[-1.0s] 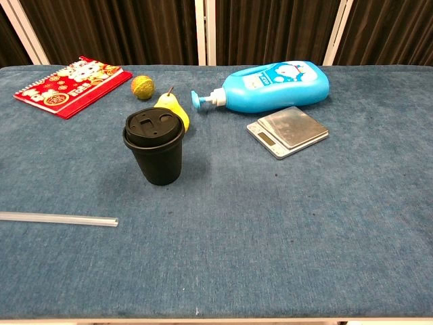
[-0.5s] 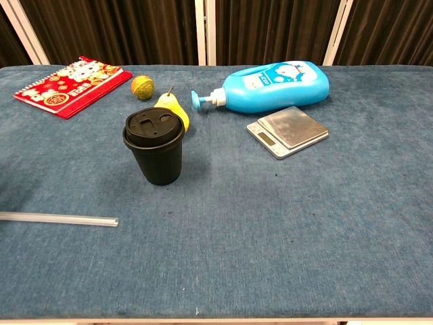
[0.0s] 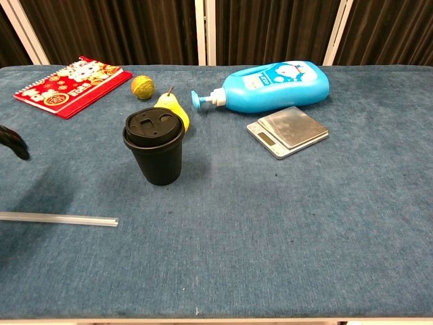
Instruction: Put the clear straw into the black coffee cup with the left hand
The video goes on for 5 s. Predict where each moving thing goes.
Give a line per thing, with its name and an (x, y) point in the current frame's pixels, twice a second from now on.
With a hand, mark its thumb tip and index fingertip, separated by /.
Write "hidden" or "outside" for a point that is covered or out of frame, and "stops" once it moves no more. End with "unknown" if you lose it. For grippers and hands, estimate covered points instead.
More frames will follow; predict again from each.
clear plastic straw: (55, 219) (55, 219) (55, 219) (54, 217) (47, 184) (50, 82) (105, 12) (167, 31) (172, 47) (165, 58) (165, 84)
left robot hand: (0, 217)/(26, 158) (47, 232)/(71, 194) (69, 227)/(82, 206) (71, 225)/(75, 211) (60, 182)/(61, 171) (56, 66)/(55, 57) (97, 0)/(95, 0) (165, 4)/(163, 0) (175, 13)/(172, 4) (167, 25)/(164, 13) (166, 44)/(168, 32)

